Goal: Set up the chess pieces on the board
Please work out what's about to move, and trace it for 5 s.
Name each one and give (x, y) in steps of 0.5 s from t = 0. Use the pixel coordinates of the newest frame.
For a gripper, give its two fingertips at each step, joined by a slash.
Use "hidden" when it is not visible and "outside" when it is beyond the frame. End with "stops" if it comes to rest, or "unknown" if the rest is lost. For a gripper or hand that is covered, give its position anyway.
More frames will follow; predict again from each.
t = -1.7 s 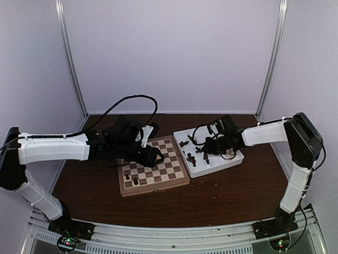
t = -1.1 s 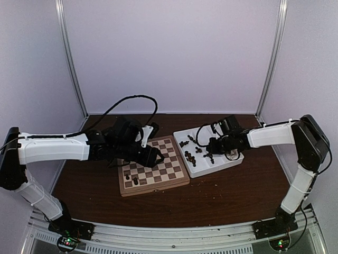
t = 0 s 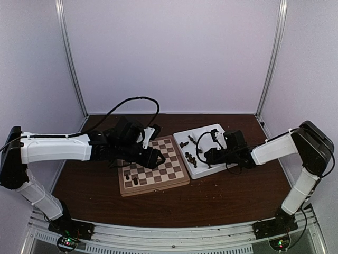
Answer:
dark chess piece: (209, 165) (210, 166) (202, 168) stops
robot's left gripper: (155, 157)/(165, 160) (155, 157)/(165, 160) (155, 156)/(164, 160) (152, 154)/(162, 158) (148, 148)/(158, 152) (149, 140)/(160, 142) (161, 144)/(170, 146) (163, 153)/(171, 156) (164, 153)/(171, 156) (165, 155)/(171, 157) (169, 155)/(172, 156)
robot's right gripper: (205, 155)/(206, 155) (212, 158)/(213, 158) (215, 159)/(217, 159) (233, 139)/(235, 139) (228, 127)/(229, 127) (210, 128)/(211, 127) (183, 147)/(184, 146) (170, 150)/(171, 150) (165, 147)/(166, 146) stops

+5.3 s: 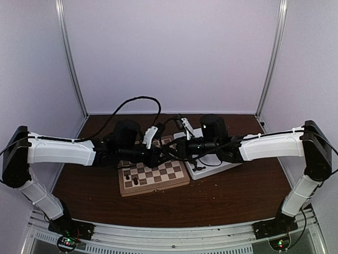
dark chess piece: hidden (165, 149) (168, 152) (168, 153) (170, 154) (173, 156) (166, 165) (157, 173) (150, 176) stops
robot's left gripper: (168, 156)/(171, 157) (167, 158)/(169, 160) (170, 160)/(172, 163) (171, 161)/(172, 163) (168, 160)/(170, 162) (165, 158)/(170, 163) (148, 149)/(156, 154) (115, 142)/(125, 145) (110, 146)/(121, 150) (110, 148)/(121, 151) (110, 149)/(121, 152)
robot's right gripper: (163, 149)/(165, 148) (166, 146)/(171, 145) (166, 150)/(170, 149) (166, 151)/(167, 151) (166, 150)/(168, 150) (172, 150)/(173, 150) (173, 157)/(174, 156) (154, 170)/(155, 169) (147, 174)/(148, 173) stops

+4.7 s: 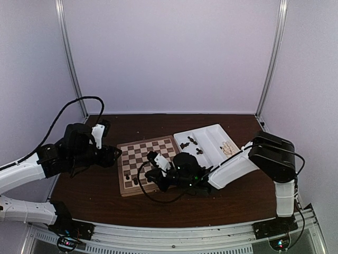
robot's left gripper: (110, 148)/(121, 152) (110, 149)/(121, 153) (110, 149)/(121, 153) (123, 159)/(136, 165) (130, 161)/(144, 169) (125, 146)/(142, 154) (125, 141)/(142, 149) (122, 139)/(139, 146) (119, 139)/(136, 146) (121, 142)/(138, 149) (120, 143)/(137, 151)
robot's right gripper: (146, 176)/(147, 174) (147, 177)/(149, 174) (148, 177)/(154, 169) (166, 154)/(174, 149) (198, 153)/(206, 151) (199, 162)/(206, 159) (197, 171)/(205, 166) (198, 172)/(205, 167) (193, 153)/(199, 150) (189, 141)/(197, 139) (191, 137)/(198, 140)

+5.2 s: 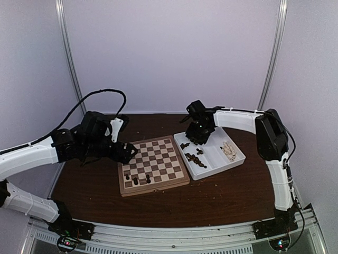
robot's left gripper: (120, 144)/(137, 151) (118, 145)/(135, 153) (117, 148)/(133, 156) (115, 147)/(132, 156) (114, 146)/(130, 156) (113, 147)/(130, 156) (113, 147)/(130, 157) (113, 147)/(130, 157) (112, 148)/(129, 158) (113, 147)/(129, 157) (117, 148)/(134, 156)
robot's right gripper: (190, 138)/(196, 141) (186, 139)/(191, 143) (186, 142)/(190, 145) (185, 143)/(187, 144) (187, 143)/(189, 144) (195, 145)/(199, 146) (194, 144)/(199, 145) (194, 148)/(198, 149) (194, 148)/(197, 149) (193, 137)/(195, 137) (186, 135)/(188, 135)

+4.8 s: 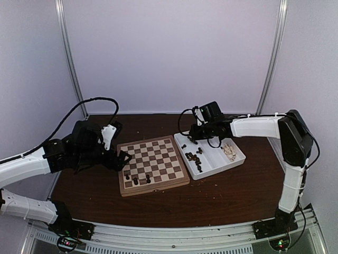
dark chess piece: hidden hidden (166, 165) (165, 168) (164, 172) (163, 175) stops
robot's left gripper: (114, 148)/(131, 157) (126, 147)/(142, 153) (136, 144)/(150, 147) (134, 144)/(148, 148) (132, 147)/(146, 151) (131, 149)/(145, 153) (131, 149)/(145, 153) (131, 150)/(145, 155) (135, 152)/(149, 158) (151, 156)/(164, 164) (159, 164)/(170, 172)
robot's right gripper: (190, 133)/(192, 133) (177, 137)/(179, 137) (164, 153)/(165, 151) (162, 164)/(164, 162) (160, 170)/(161, 168) (158, 172)/(160, 170) (158, 172)/(161, 170) (159, 174)/(164, 169) (168, 156)/(176, 150) (191, 146)/(207, 141) (196, 144)/(212, 141)

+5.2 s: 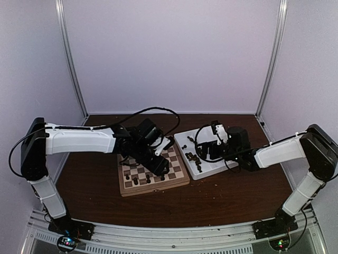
dark chess piece: (148, 179) (148, 179) (148, 179) (148, 179) (148, 179) (148, 179) (148, 179) (148, 179) (148, 179) (149, 176) (149, 168)
robot's left gripper: (159, 166)/(168, 172) (161, 171)/(167, 176) (161, 172)/(165, 175) (160, 172)/(162, 174) (157, 173)/(159, 175) (153, 171)/(161, 177) (146, 170)/(155, 176) (143, 173)/(150, 177) (145, 174)/(149, 177) (146, 174)/(148, 175) (149, 161)/(151, 162)

